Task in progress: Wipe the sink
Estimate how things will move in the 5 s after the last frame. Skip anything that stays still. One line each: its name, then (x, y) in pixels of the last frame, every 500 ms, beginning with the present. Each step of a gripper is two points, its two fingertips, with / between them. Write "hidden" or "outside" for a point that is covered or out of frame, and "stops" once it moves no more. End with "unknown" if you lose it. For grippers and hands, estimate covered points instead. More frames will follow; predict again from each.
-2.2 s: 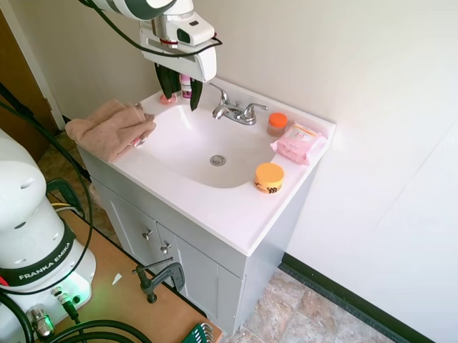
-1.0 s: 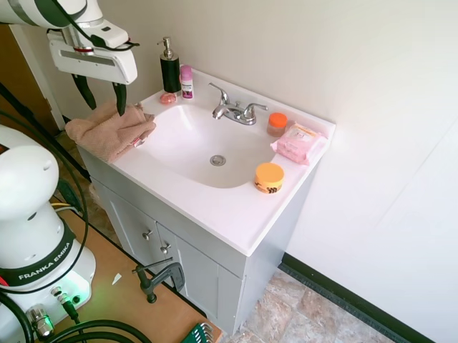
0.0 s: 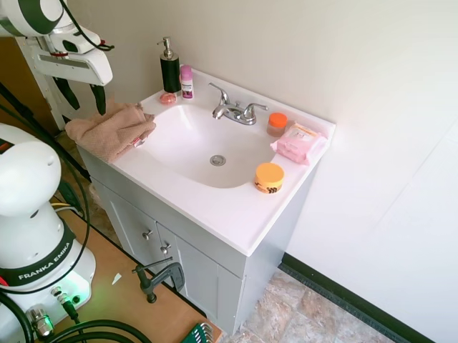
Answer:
brown towel: (111, 129) (111, 130) (111, 130) (111, 131) (111, 130) (116, 128) (131, 127) (154, 136) (176, 153) (192, 162) (212, 166)
gripper: (101, 113)/(78, 107) (121, 117)/(98, 113) (124, 129)/(102, 125) (124, 128)/(102, 125) (118, 127)/(104, 124) (116, 125)/(111, 125) (133, 120)/(128, 119) (157, 134)/(153, 134) (175, 154)/(171, 154) (191, 164)/(186, 164) (208, 170)/(203, 170)

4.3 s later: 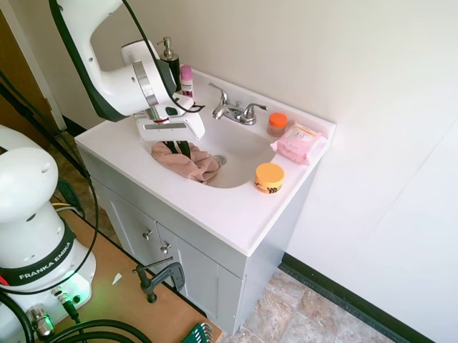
brown towel: (185, 160) (205, 164) (225, 169) (220, 164) (214, 159) (205, 156) (193, 154) (182, 153) (164, 146) (145, 137) (126, 129)
gripper: (186, 161)/(181, 161) (202, 168)/(197, 168) (229, 167)/(224, 167) (233, 159)/(228, 159) (219, 152)/(215, 153) (197, 145)/(193, 145) (191, 143)/(187, 143) (186, 147)/(181, 146) (170, 142)/(165, 140) (154, 126)/(149, 124) (121, 116)/(116, 114)

